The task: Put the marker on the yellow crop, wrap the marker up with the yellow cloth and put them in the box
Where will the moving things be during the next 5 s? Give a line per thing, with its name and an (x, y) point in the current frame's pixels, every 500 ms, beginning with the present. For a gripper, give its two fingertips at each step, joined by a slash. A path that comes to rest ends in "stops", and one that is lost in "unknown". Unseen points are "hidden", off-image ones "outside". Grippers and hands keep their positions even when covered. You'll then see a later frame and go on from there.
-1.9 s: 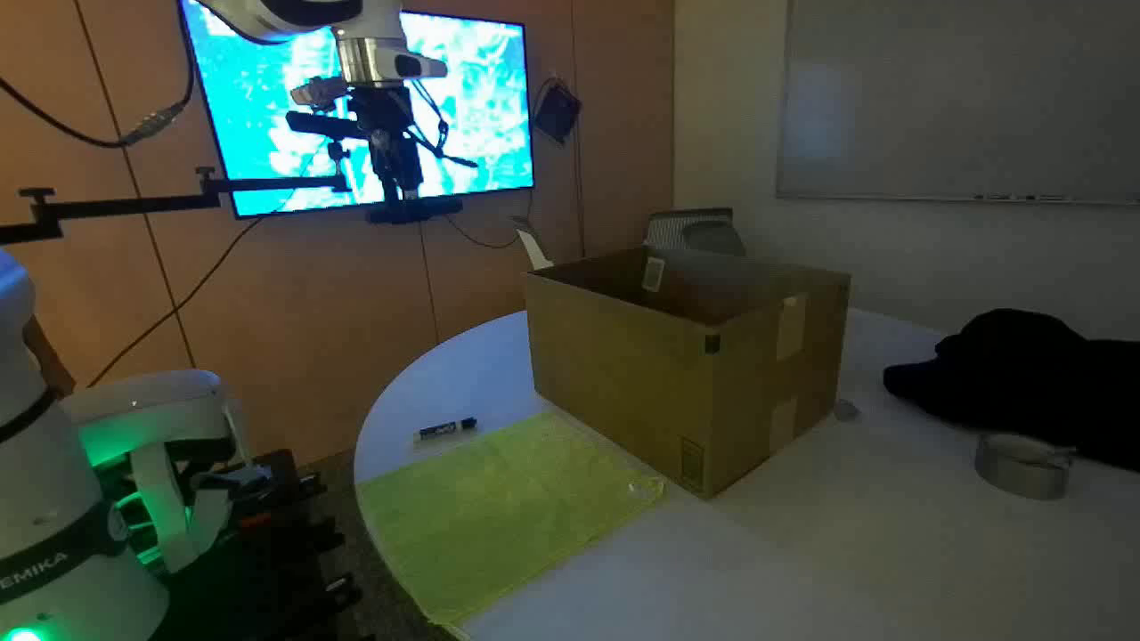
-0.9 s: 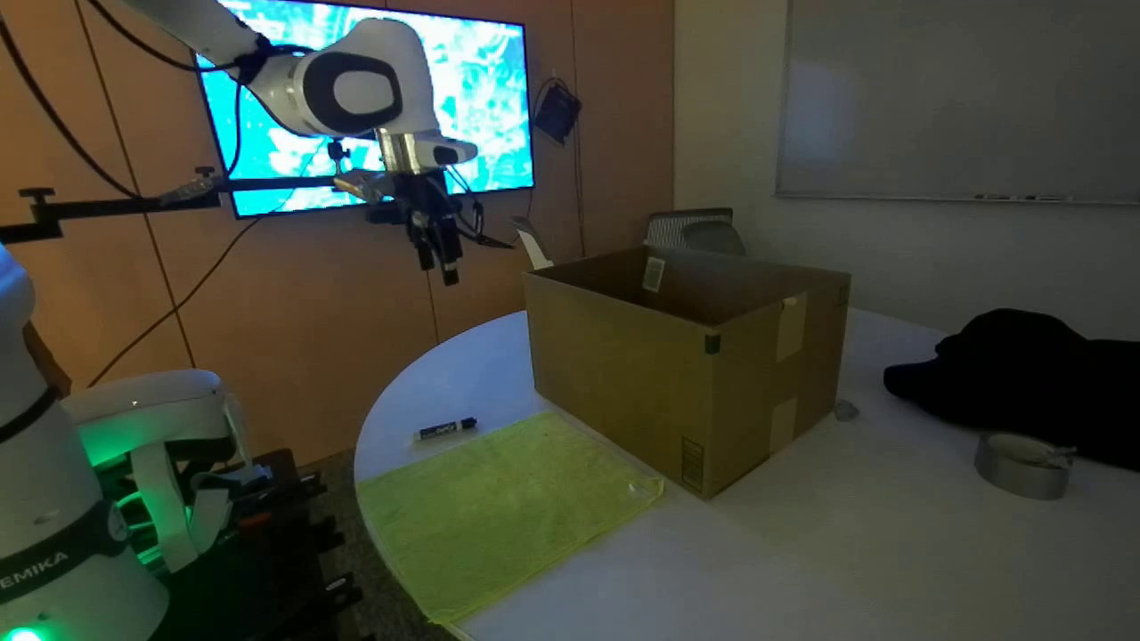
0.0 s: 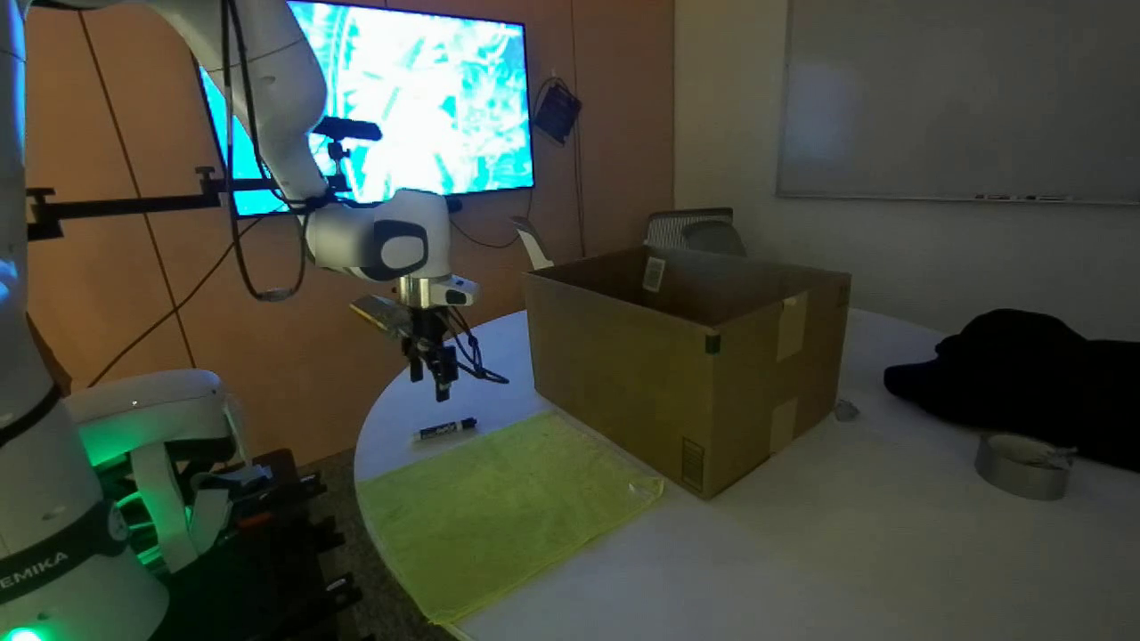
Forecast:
black and white marker: (445, 429) (445, 429) (445, 429) (443, 427) (440, 425) (449, 418) (462, 423) (484, 445) (493, 465) stops
yellow cloth: (497, 507) (497, 507) (495, 504) (488, 494) stops
gripper: (443, 398)/(418, 381) (457, 427)/(434, 408) (464, 443)/(443, 422) (455, 434)/(445, 425) (446, 430)/(441, 426) (454, 418)/(450, 414) (472, 426)/(469, 421) (498, 447)/(495, 442) (506, 469)/(502, 463) (514, 462)/(502, 447) (493, 418)/(475, 400)

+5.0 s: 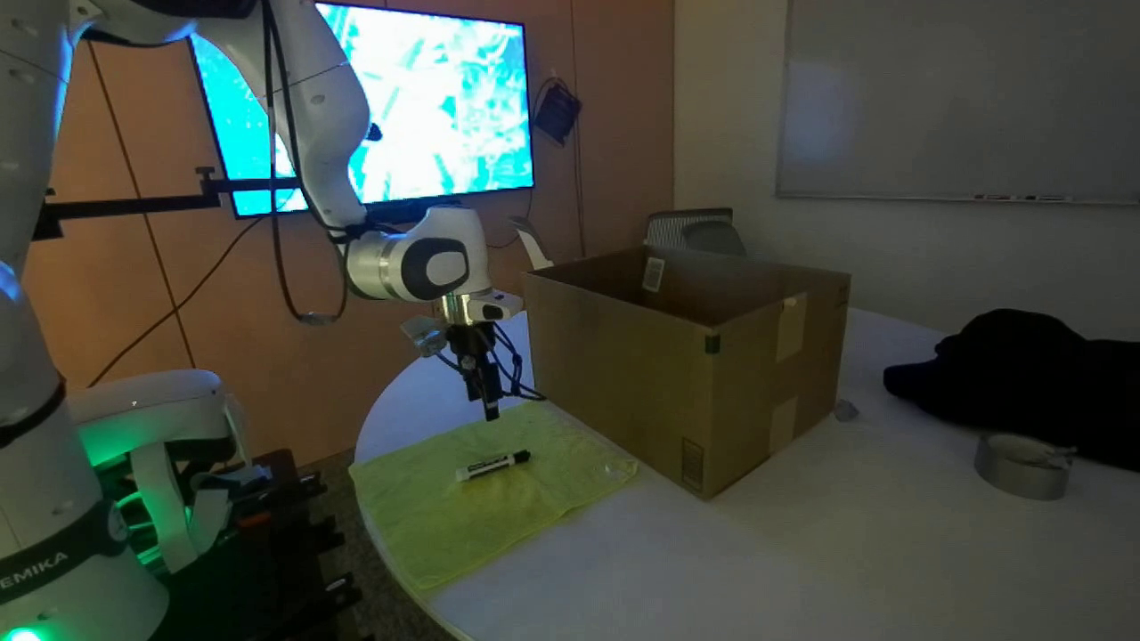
gripper: (493, 418)/(475, 400) (453, 417)/(434, 398) (449, 435)/(430, 415) (449, 444)/(433, 428) (446, 435)/(441, 431) (447, 430)/(444, 427) (465, 407)/(462, 404) (475, 436)/(474, 432) (474, 468)/(475, 463) (464, 470)/(471, 446) (427, 491)/(440, 456)

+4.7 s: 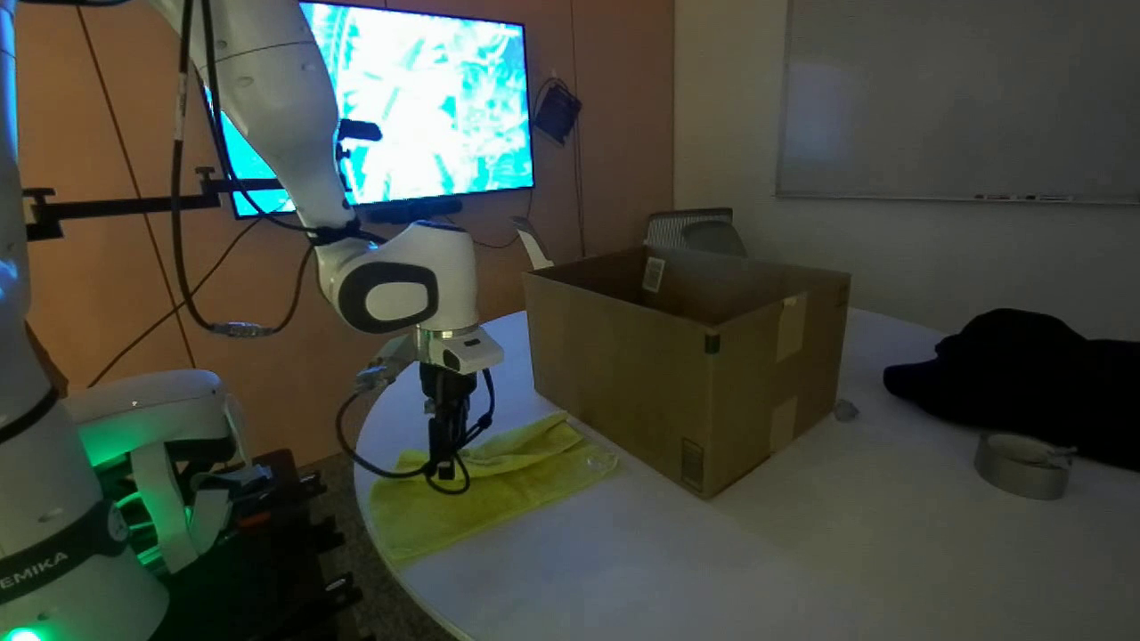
yellow cloth: (477, 484) (477, 484) (477, 484) (477, 486) (474, 487) (474, 483) (489, 474) (496, 455) (499, 431) (524, 426) (543, 435)
gripper: (450, 476)/(459, 444) (413, 506)/(427, 469) (412, 531)/(425, 491) (411, 559)/(421, 512) (415, 555)/(419, 524) (421, 538)/(422, 517) (434, 495)/(433, 493) (455, 454)/(454, 452) (473, 394)/(472, 394) (520, 385)/(519, 384) (555, 409)/(555, 408)

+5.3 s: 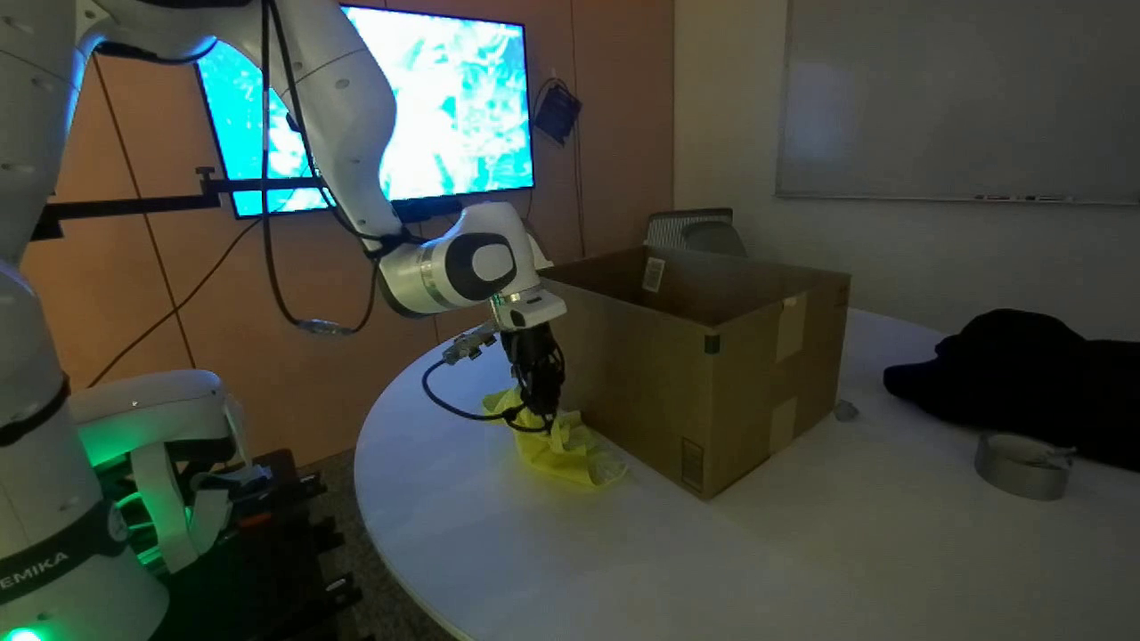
yellow cloth: (552, 440) (537, 452) (535, 455) (534, 463) (534, 465) (534, 466) (534, 470) (536, 472) (536, 471) (532, 459) (534, 406)
gripper: (556, 431)/(557, 430) (540, 457)/(545, 452) (534, 450)/(551, 432) (527, 408)/(536, 382) (503, 422)/(502, 396) (503, 444)/(497, 418) (514, 474)/(502, 446) (519, 499)/(505, 468) (517, 495)/(508, 476) (506, 476)/(504, 472) (506, 409)/(506, 408)

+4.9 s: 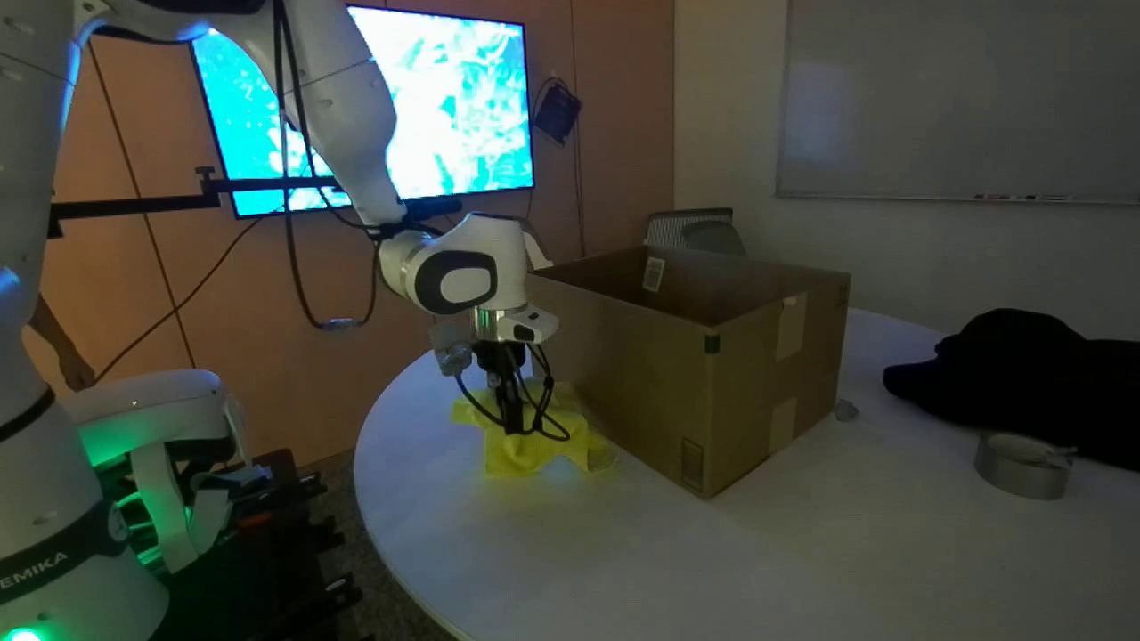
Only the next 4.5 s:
yellow cloth: (531, 431) (544, 339) (578, 265) (624, 252) (657, 269) hidden hidden hidden hidden hidden
gripper: (506, 432)/(506, 432) (527, 343)/(527, 343) (566, 264)/(566, 264) (623, 251)/(623, 251) (660, 257)/(658, 256) (661, 262)/(645, 258) (634, 242)/(607, 239) (556, 233)/(531, 233) (465, 256)/(449, 252) (426, 301)/(412, 289)

